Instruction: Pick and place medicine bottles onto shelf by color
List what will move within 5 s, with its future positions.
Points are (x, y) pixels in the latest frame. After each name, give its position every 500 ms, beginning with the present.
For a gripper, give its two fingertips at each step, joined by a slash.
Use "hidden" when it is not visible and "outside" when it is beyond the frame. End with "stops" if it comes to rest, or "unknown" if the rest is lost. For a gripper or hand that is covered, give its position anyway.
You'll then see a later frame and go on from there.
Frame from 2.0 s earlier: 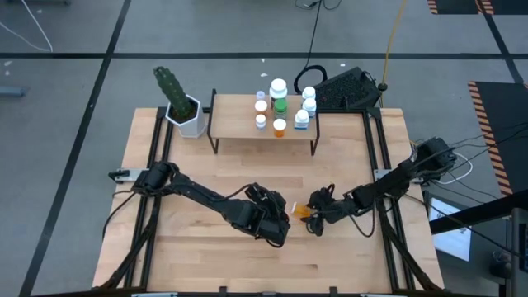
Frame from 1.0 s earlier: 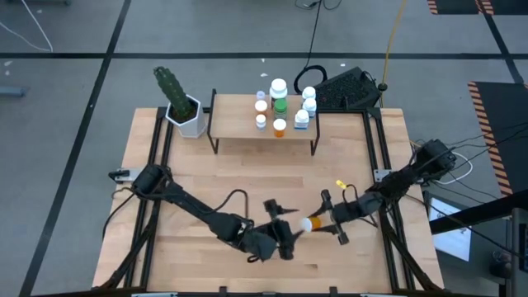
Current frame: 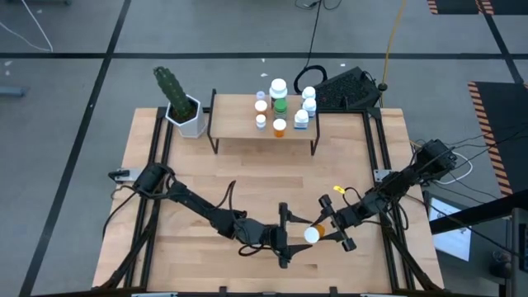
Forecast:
orange bottle with white cap: (314, 233) (313, 231) (294, 205) (275, 178) (254, 134) (246, 102) (247, 97) stops
robot's left gripper: (312, 223)/(313, 245) (315, 223)/(315, 238) (306, 208)/(309, 222) (277, 171)/(284, 184) (250, 127)/(258, 137) (241, 87)/(250, 94) (244, 91)/(253, 97) (240, 93)/(252, 101) (232, 103)/(247, 114) (221, 140)/(227, 150) (215, 159)/(215, 159)
robot's right gripper: (315, 239)/(310, 228) (314, 238)/(309, 227) (309, 223)/(306, 205) (308, 212)/(309, 196) (311, 216)/(312, 201) (312, 209)/(315, 196) (313, 208)/(317, 196) (313, 210)/(317, 197) (309, 210)/(310, 196) (317, 189)/(317, 184) (335, 166)/(335, 166)

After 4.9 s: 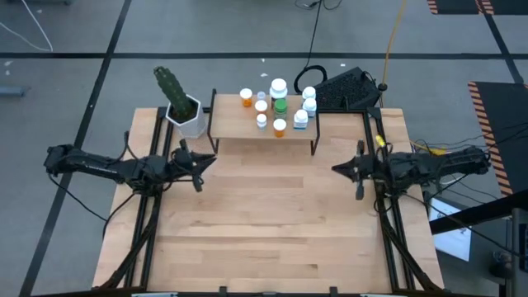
robot's left gripper: (216, 155)/(217, 157) (211, 163)/(211, 163) (209, 166)/(209, 166) (210, 169)/(210, 170) stops

